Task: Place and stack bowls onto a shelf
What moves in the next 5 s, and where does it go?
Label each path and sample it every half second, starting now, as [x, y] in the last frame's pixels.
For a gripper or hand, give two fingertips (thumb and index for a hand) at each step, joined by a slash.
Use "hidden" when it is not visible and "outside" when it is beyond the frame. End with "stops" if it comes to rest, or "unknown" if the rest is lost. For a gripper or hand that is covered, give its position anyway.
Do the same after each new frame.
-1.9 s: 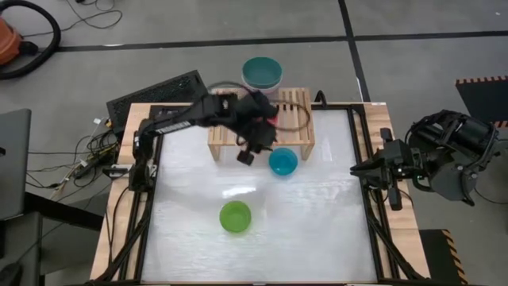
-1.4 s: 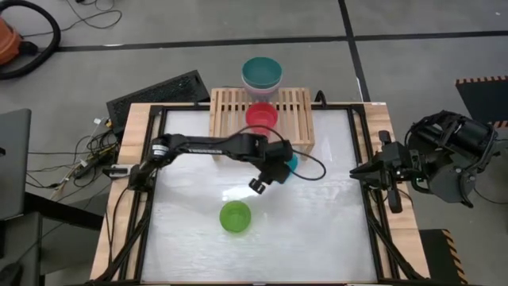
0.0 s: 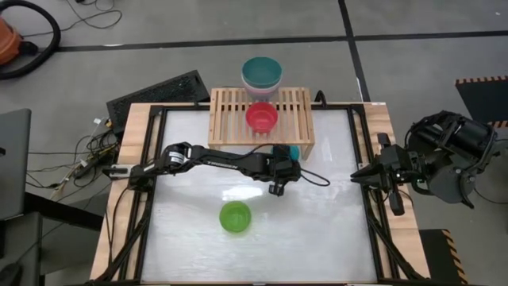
blue bowl: [285, 154] [285, 153] [285, 153] [285, 153] [285, 153] [282, 162] [274, 184] [266, 203] stops
robot's left gripper: [287, 162]/[286, 169] [284, 169]/[283, 176] [289, 174]/[287, 182] [232, 132]/[233, 143] [212, 139]/[213, 150] [212, 137]/[213, 148] [209, 139]/[209, 150] [224, 168]/[221, 178] [250, 198]/[240, 209] [272, 208]/[264, 221] [266, 213]/[262, 227]
robot's right gripper: [352, 180]/[351, 177] [352, 181]/[351, 177] [333, 176]/[334, 174] [281, 181]/[281, 181] [277, 167]/[277, 167] [280, 155]/[280, 155] [272, 197]/[272, 197] [275, 194]/[276, 192] [307, 200]/[308, 194] [309, 207]/[311, 200] [316, 212]/[317, 205]

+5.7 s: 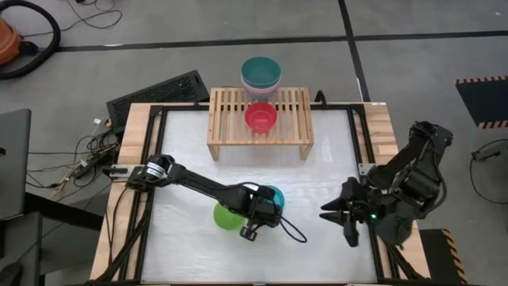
blue bowl: [269, 200] [265, 137] [261, 90] [259, 106] [261, 109] [261, 114] stops
robot's left gripper: [266, 216]/[266, 216] [269, 154]/[269, 154] [259, 118]/[259, 118] [260, 127]/[260, 127] [264, 125]/[264, 125] [265, 124]/[264, 130] [265, 116]/[264, 126] [263, 108]/[264, 115] [261, 122]/[261, 122] [264, 141]/[264, 142] [216, 199]/[209, 209]
robot's right gripper: [320, 215]/[321, 208] [332, 215]/[332, 208] [332, 216]/[333, 208] [333, 214]/[334, 206] stops

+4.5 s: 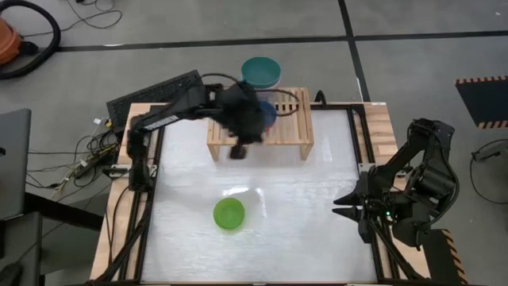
green bowl: [229, 214] [229, 214] [229, 214] [228, 212] [228, 211] [236, 182] [246, 123] [252, 102] [256, 106] [258, 109] [260, 112]
robot's left gripper: [264, 141]/[264, 142] [216, 199]/[209, 209] [214, 200]/[210, 215] [224, 189]/[226, 202] [223, 204]/[223, 206] [236, 181]/[236, 181] [234, 102]/[234, 102] [243, 97]/[243, 97] [245, 101]/[245, 101] [247, 102]/[247, 102] [251, 98]/[255, 101]

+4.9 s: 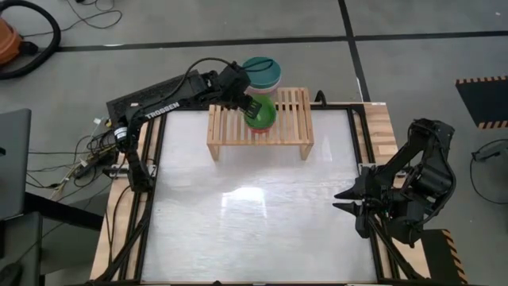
robot's left gripper: [249, 101]/[252, 103] [249, 93]/[256, 98] [235, 93]/[236, 96] [204, 144]/[201, 150] [209, 141]/[208, 145] [210, 155]/[208, 158] [209, 165]/[208, 168] [195, 158]/[193, 160] [198, 154]/[198, 156] stops
robot's right gripper: [334, 204]/[335, 196] [334, 204]/[335, 196] [335, 165]/[338, 158] [355, 158]/[353, 149] [385, 142]/[380, 134] [358, 171]/[353, 164] [335, 179]/[333, 173] [342, 162]/[341, 155] [326, 171]/[325, 165] [327, 173]/[325, 166] [320, 179]/[318, 173]

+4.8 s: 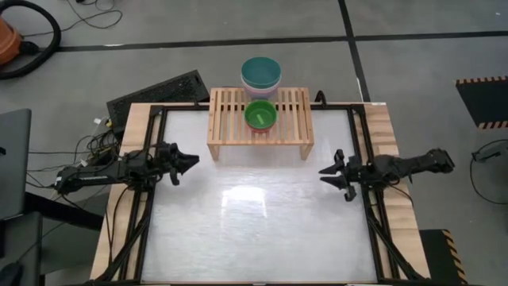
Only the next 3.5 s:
human hand: outside outside outside [2, 283]/[16, 273] [2, 270]/[23, 266] stops

